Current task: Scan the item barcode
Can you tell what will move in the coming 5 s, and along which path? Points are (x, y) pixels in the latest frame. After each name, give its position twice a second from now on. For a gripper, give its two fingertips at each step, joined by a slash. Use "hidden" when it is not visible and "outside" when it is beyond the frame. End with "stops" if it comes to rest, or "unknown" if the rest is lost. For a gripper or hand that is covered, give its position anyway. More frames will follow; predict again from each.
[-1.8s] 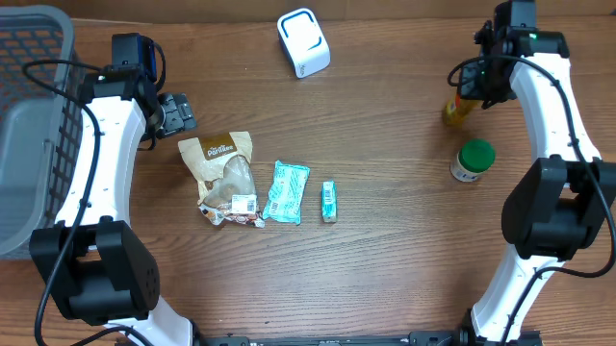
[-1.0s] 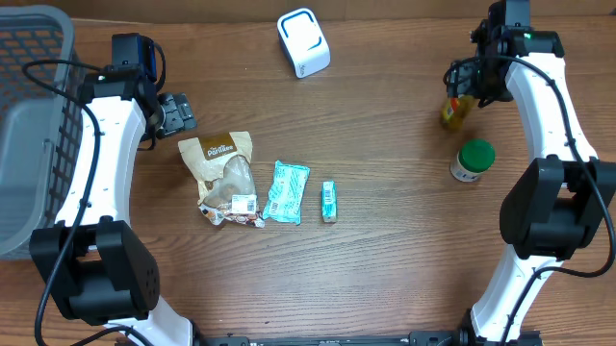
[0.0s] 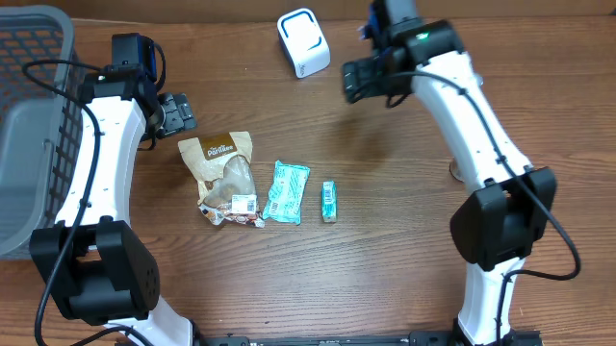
robot's right gripper: (347, 92)/(392, 85) (308, 137)/(353, 134) (307, 171)/(354, 170) (317, 203)/(361, 204) (321, 199)/(347, 200) (322, 197)/(343, 198) (320, 203)/(339, 203) (320, 199)/(339, 199) (318, 192)/(338, 192) (327, 206)/(337, 206) (318, 200)/(340, 200)

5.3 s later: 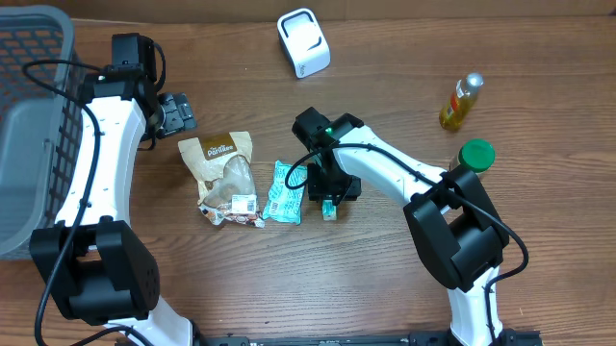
small teal Kleenex tissue pack: (329, 200) (334, 196) (353, 183) (371, 172) (370, 173) (366, 173) (351, 171) stops
robot's right gripper: (320, 199)/(340, 199) (329, 201)/(340, 201) (353, 183)/(360, 183) (368, 173)/(383, 174) (362, 173)/(384, 175) (351, 175)/(375, 178) (343, 164)/(370, 168) (357, 159)/(394, 168) (359, 163)/(374, 168) (357, 167)/(369, 172) (351, 169)/(361, 172)

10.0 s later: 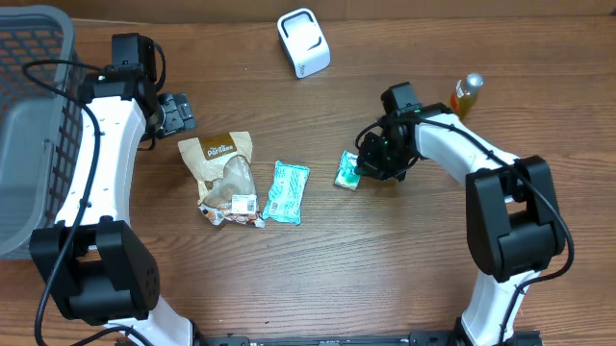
small teal Kleenex tissue pack: (349, 171) (340, 146) (359, 139) (372, 161) (371, 169) (364, 173) (357, 177) (353, 172) (344, 168) (334, 175) (334, 170)
robot's right gripper: (359, 171)/(359, 171) (351, 145)/(351, 145) (371, 144)/(371, 144) (386, 161)/(386, 161) (386, 165)/(386, 165) (369, 178)/(369, 178) (369, 178)/(369, 178) (367, 170)/(367, 170) (360, 152)/(360, 152) (356, 143)/(363, 143) (341, 154)/(359, 153)

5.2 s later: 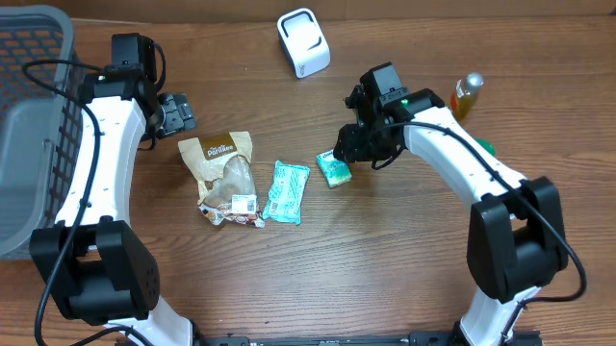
small teal Kleenex tissue pack: (334, 168) (334, 168) (331, 169) (329, 170) (329, 170) (330, 171) (334, 106) (318, 26) hidden hidden hidden
robot's right gripper: (338, 156)/(355, 155) (337, 165)/(354, 163) (328, 171)/(345, 171) (329, 169)/(344, 170) (332, 168)/(344, 170) (336, 173)/(339, 173) (343, 121)/(343, 121) (349, 2)/(349, 2) (316, 22)/(316, 22) (314, 18)/(314, 18) (321, 18)/(321, 18)

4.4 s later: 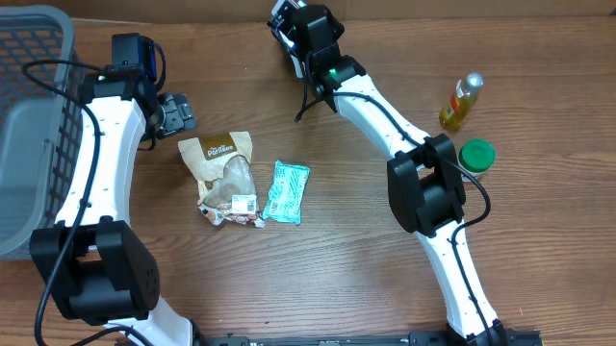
small teal Kleenex tissue pack: hidden hidden (373, 91) (387, 147) (398, 159) (398, 159) (406, 158) (417, 158) (417, 158) (417, 158) hidden
robot's right gripper: (314, 19)/(314, 19) (319, 17)/(319, 17) (373, 57)/(373, 57) (394, 152)/(394, 152) (387, 147)/(400, 147) (344, 147)/(357, 147) (382, 160)/(398, 160) (327, 156)/(345, 158) (275, 182)/(307, 178) (273, 181)/(314, 181) (291, 178)/(323, 182)

